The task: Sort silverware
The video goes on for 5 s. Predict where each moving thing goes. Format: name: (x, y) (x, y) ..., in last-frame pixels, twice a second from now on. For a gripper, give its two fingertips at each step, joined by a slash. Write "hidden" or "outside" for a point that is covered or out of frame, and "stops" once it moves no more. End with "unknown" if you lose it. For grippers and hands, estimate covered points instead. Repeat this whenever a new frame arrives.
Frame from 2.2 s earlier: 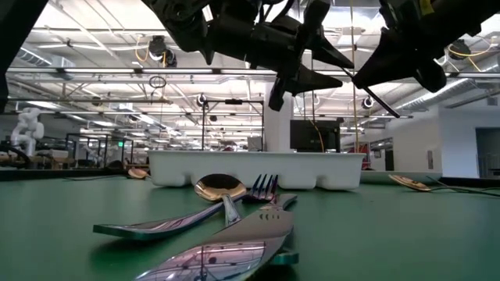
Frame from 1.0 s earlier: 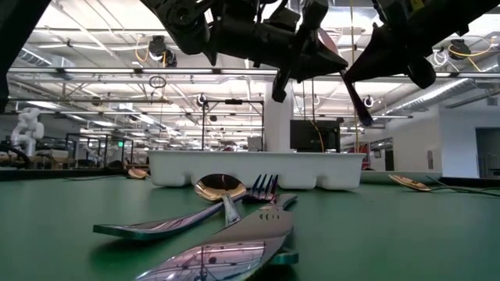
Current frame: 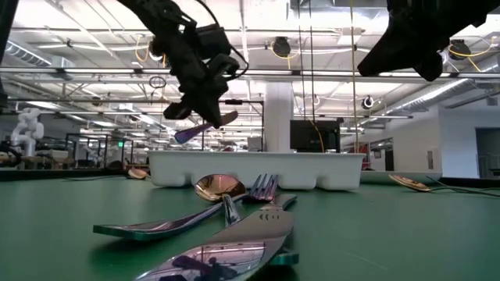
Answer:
iridescent knife: (206, 126) (184, 138) hidden hidden hidden hidden hidden hidden hidden hidden hidden
robot's left gripper: (219, 127)/(220, 127) (197, 146)/(197, 146) (195, 159)/(198, 158) (195, 158)/(203, 154) (212, 126)/(217, 122) (223, 51)/(226, 47) outside outside (268, 4)/outside (274, 7)/outside (274, 6)/outside
robot's right gripper: (360, 70)/(361, 72) (364, 75)/(365, 77) (364, 74)/(365, 77) (364, 74)/(365, 77) (365, 75)/(366, 78) (377, 81)/(377, 84) (478, 43)/(473, 51) outside outside outside outside

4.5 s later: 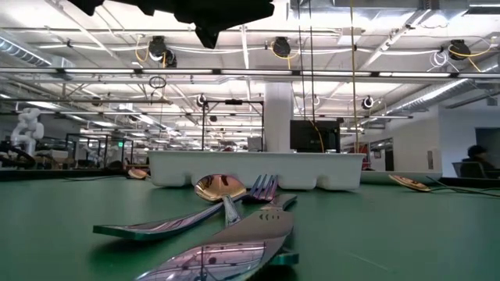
iridescent knife: hidden hidden hidden hidden hidden hidden (366, 30) (354, 32) (341, 34) (330, 35) (324, 36)
robot's left gripper: (274, 7)/outside (274, 6)/outside (273, 8)/outside (274, 7)/outside (274, 8)/outside (277, 1)/outside outside (303, 2)/outside (304, 3)/outside outside outside
robot's right gripper: outside outside outside outside outside outside (344, 16)/(344, 17) (326, 25)/(327, 25) stops

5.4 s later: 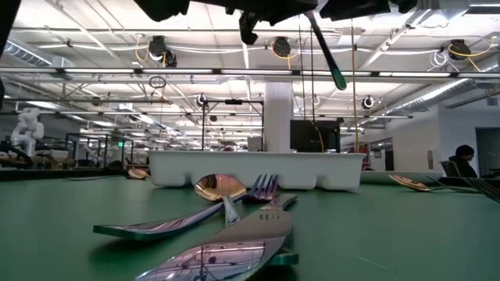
iridescent knife: (320, 36) (260, 36) (198, 102) (188, 129) (184, 144) hidden hidden hidden hidden hidden hidden
robot's left gripper: (315, 1)/(315, 1) (270, 27)/(270, 27) (211, 107)/(211, 107) (206, 142)/(206, 142) (203, 159)/(203, 159) (201, 164)/(201, 164) (198, 163)/(204, 161) (228, 128)/(234, 124) (239, 90)/(247, 81) outside (319, 86)/(336, 69)
robot's right gripper: (325, 14)/(333, 16) outside/(349, 4) outside/(349, 3) (341, 1)/(349, 3) (342, 1)/(349, 3) (342, 1)/(349, 3) (342, 1)/(349, 3) (342, 3)/(349, 4) (342, 2)/(347, 5) (341, 1)/(347, 3) (343, 1)/(348, 1)

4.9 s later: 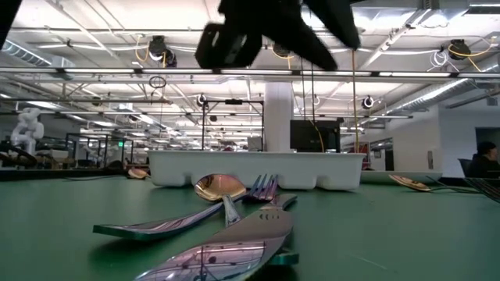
iridescent knife: (244, 240) (244, 240) (244, 240) (245, 241) (248, 241) (240, 239) (189, 226) (148, 215) (155, 209) (164, 191) (167, 180)
iridescent spoon: (233, 214) (233, 214) (233, 214) (233, 215) (233, 216) (227, 217) (199, 217) (171, 215) (149, 210) (144, 206) (145, 205)
iridescent fork: (195, 215) (195, 215) (195, 215) (195, 216) (195, 217) (194, 218) (185, 215) (174, 212) (161, 209) (154, 208) (151, 208)
robot's left gripper: (332, 65)/(350, 45) (288, 125)/(303, 118) (278, 156)/(316, 138) (268, 193)/(309, 179) (258, 195)/(300, 183) (252, 224)/(292, 218) (227, 222)/(237, 223) (225, 222)/(235, 223) (227, 220)/(235, 222) (250, 210)/(253, 210) (276, 152)/(278, 151)
robot's right gripper: (342, 2)/(347, 2) outside outside stops

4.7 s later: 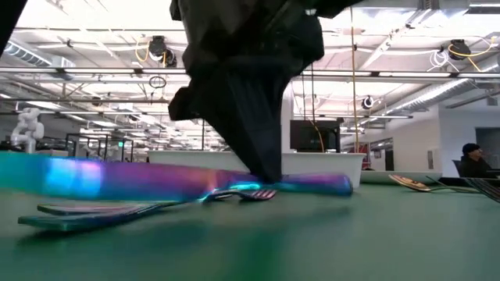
iridescent knife: (168, 181) (166, 180) (163, 196) (164, 214) (165, 213) (167, 208) (184, 169) (191, 132) (198, 95) hidden hidden
robot's left gripper: (264, 184)/(266, 183) (272, 162)/(274, 162) (253, 195)/(255, 195) (232, 238)/(251, 244) (216, 239)/(227, 245) (215, 235)/(218, 237) (265, 174)/(268, 174) (251, 121)/(253, 120) (219, 92)/(217, 92) (206, 93)/(202, 93) (200, 110)/(198, 110)
robot's right gripper: outside outside outside outside outside outside outside outside outside (337, 7)/(338, 5) (347, 49)/(350, 43)

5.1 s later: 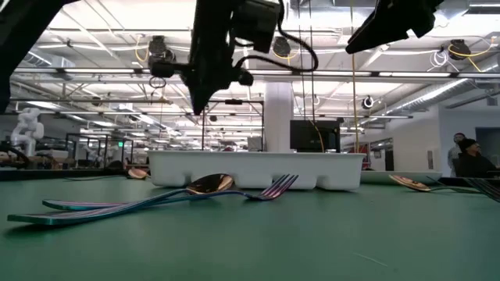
white cutlery tray: (256, 170) (256, 170) (256, 170) (256, 170) (256, 170) (256, 170) (256, 170) (252, 170) (230, 170) stops
robot's left gripper: (194, 114)/(194, 114) (202, 114)/(202, 114) (224, 101)/(226, 100) (214, 121)/(224, 119) (222, 151)/(233, 151) (225, 156)/(235, 158) (221, 174)/(232, 177) (230, 175)/(234, 176) (237, 157)/(240, 157) (206, 125)/(209, 125) (183, 137)/(186, 137)
robot's right gripper: (347, 50)/(350, 44) (349, 52)/(352, 46) (349, 52)/(352, 46) (349, 52)/(352, 46) (349, 52)/(352, 46) (349, 53)/(352, 46) (350, 53)/(352, 46) (350, 53)/(353, 46) (350, 53)/(353, 46) (351, 55)/(354, 49) (369, 73)/(369, 70)

